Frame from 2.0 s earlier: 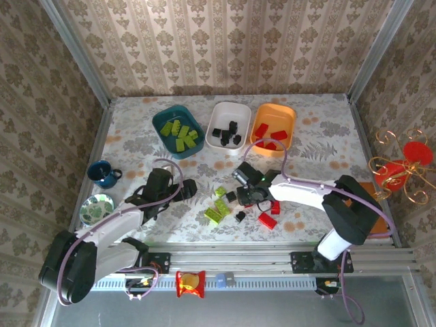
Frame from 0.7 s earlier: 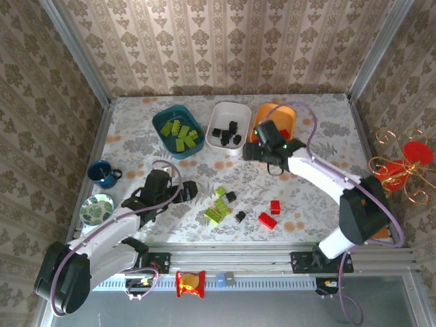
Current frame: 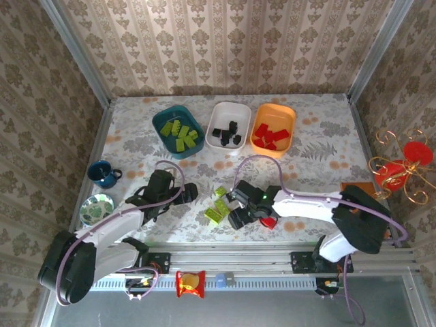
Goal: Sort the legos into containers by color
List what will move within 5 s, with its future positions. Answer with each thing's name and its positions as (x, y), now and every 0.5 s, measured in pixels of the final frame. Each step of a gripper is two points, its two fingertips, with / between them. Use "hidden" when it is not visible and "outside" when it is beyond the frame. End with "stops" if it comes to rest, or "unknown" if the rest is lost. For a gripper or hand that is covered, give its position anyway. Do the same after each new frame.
small black lego brick: hidden (240, 215) hidden hidden (230, 146) stops
robot's left gripper: (173, 193)/(194, 189) (174, 193)/(194, 189) (174, 190)/(195, 186) (177, 192)/(197, 189) (197, 190)/(215, 195) (206, 189)/(221, 195) (212, 187)/(224, 193) (214, 184)/(220, 187) (180, 134)/(187, 133) (169, 126)/(184, 123) (172, 131)/(196, 127)
robot's right gripper: (235, 221)/(251, 211) (240, 216)/(246, 212) (232, 155)/(239, 153) (229, 133)/(243, 133) (235, 139)/(252, 140) (242, 149)/(260, 150) (246, 145)/(263, 147) (248, 146)/(266, 148) (251, 150)/(268, 152) (244, 168)/(262, 167) (229, 195)/(245, 190)

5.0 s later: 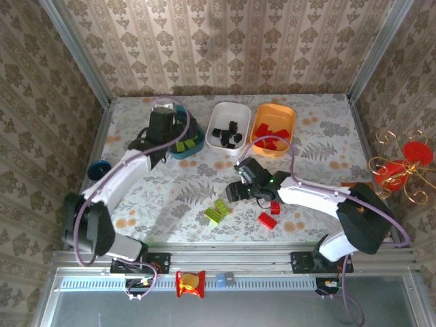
long green lego brick: (222, 207) (222, 207) (222, 207) (222, 207) (222, 207) (222, 207) (222, 207) (222, 207) hidden (215, 175) (195, 143)
robot's left gripper: (168, 127)/(192, 123) (176, 159)/(200, 159) (169, 173)/(193, 173) (170, 181)/(194, 181) (177, 184)/(199, 184) (180, 187)/(202, 187) (180, 191)/(202, 193) (164, 185)/(189, 186) (166, 188)/(190, 189) (163, 187)/(187, 187) (159, 187)/(183, 186)
robot's right gripper: (230, 192)/(246, 188) (229, 199)/(243, 194) (232, 196)/(238, 194) (230, 144)/(236, 142) (232, 126)/(238, 126) (230, 127)/(247, 127) (229, 191)/(246, 184) (221, 207)/(233, 200) (226, 198)/(242, 191) (230, 198)/(237, 195) (194, 147)/(201, 145)

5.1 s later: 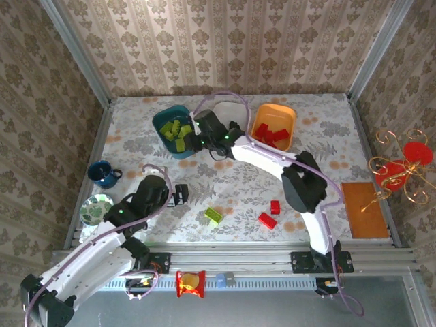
short red lego brick: (275, 207) (275, 207) (275, 207) (275, 207) (275, 207) (275, 203) hidden (266, 138) hidden (266, 138) (266, 138)
robot's left gripper: (158, 187)/(183, 187) (159, 189)/(183, 189) (160, 191)/(184, 190) (162, 191)/(186, 190) (163, 193)/(186, 191) stops
robot's right gripper: (188, 140)/(194, 138) (174, 130)/(188, 127) (201, 151)/(217, 149) (254, 194)/(272, 195) (270, 205)/(284, 207) (272, 192)/(279, 193) (270, 129)/(276, 131) (265, 124)/(280, 128) (262, 141)/(280, 144) (263, 204)/(281, 205) (256, 223)/(272, 221)

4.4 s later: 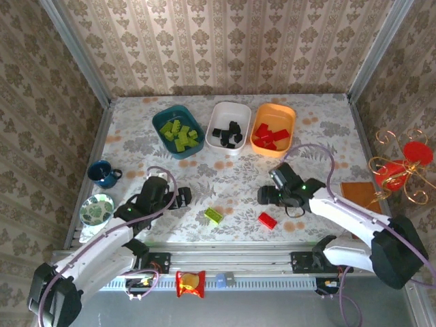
long red lego brick: (267, 221) (267, 221) (267, 221) (270, 190) (273, 152) hidden hidden hidden (279, 144) stops
robot's left gripper: (164, 193)/(187, 191) (166, 192)/(188, 190) (166, 193)/(188, 190) (167, 192)/(189, 189) (169, 194)/(191, 191) (171, 195)/(193, 193) (190, 195)/(211, 199) (204, 205)/(224, 218) (208, 208)/(220, 217) (184, 150)/(199, 151) (167, 131)/(183, 129)
robot's right gripper: (262, 196)/(281, 198) (256, 219)/(274, 218) (261, 226)/(271, 223) (253, 176)/(260, 175) (270, 132)/(276, 134) (266, 127)/(282, 130) (262, 144)/(280, 146) (272, 155)/(291, 157) (276, 152)/(295, 156) (275, 156)/(293, 160) (275, 157)/(294, 162)

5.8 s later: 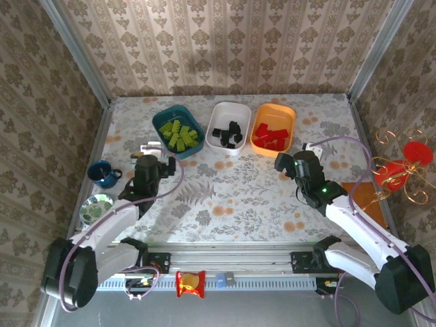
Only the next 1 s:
robot's left gripper: (143, 153)/(169, 154) (132, 153)/(156, 155) (128, 155)/(152, 154)
robot's right gripper: (283, 156)/(307, 164) (297, 156)/(322, 164) (305, 151)/(330, 156)

